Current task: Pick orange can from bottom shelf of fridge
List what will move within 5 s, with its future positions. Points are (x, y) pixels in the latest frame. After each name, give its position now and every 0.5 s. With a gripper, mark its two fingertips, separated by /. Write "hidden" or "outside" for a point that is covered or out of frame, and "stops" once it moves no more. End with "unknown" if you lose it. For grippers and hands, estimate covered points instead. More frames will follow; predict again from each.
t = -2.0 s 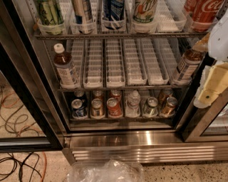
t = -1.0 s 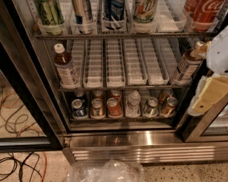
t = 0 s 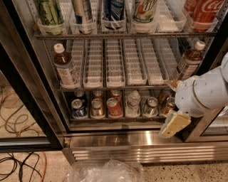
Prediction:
robot gripper with yellow fingers: (161, 136)/(165, 82) (156, 138)/(163, 86) (140, 146)/(155, 96) (117, 157)/(141, 110) (97, 164)/(127, 119) (97, 161)/(127, 118) (96, 159)/(127, 117) (97, 158)/(128, 121) (98, 157)/(129, 125) (99, 154)/(130, 125) (99, 150)/(131, 125)

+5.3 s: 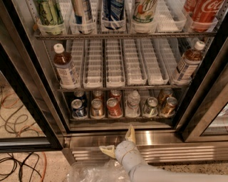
robot gripper with yellow fingers: (100, 148)/(131, 125) (99, 148)/(131, 126) (99, 146)/(131, 125) (94, 146)/(127, 127) (91, 146)/(125, 126) (88, 146)/(121, 124) (79, 147)/(113, 123) (78, 147)/(113, 122) (77, 146)/(112, 121) (76, 143)/(110, 120) (75, 141)/(109, 119)

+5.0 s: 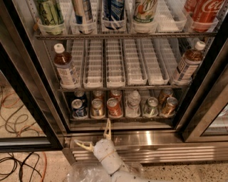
robot gripper with yellow fingers: (75, 141)/(109, 119) (78, 135)/(106, 118) (82, 129)/(103, 118) (84, 124)/(102, 116) (84, 123)/(103, 113) (83, 122)/(105, 110) (83, 119)/(106, 108) (84, 116)/(106, 105) (84, 113)/(105, 102) (84, 112)/(104, 100) (84, 111)/(104, 100)

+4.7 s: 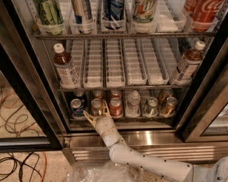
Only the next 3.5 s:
orange can: (97, 108) (97, 108) (96, 108) (96, 108) (95, 107) (93, 109) (93, 112) (97, 120)
darker orange can: (98, 98) (98, 98) (97, 98) (98, 98) (97, 98) (98, 100) (98, 103) (97, 107)
robot gripper with yellow fingers: (84, 111)/(104, 100) (86, 109)/(103, 100) (87, 108)/(102, 101) (87, 108)/(102, 101) (87, 106)/(102, 100) (84, 108)/(99, 101) (84, 112)/(99, 104) (88, 121)/(102, 111)

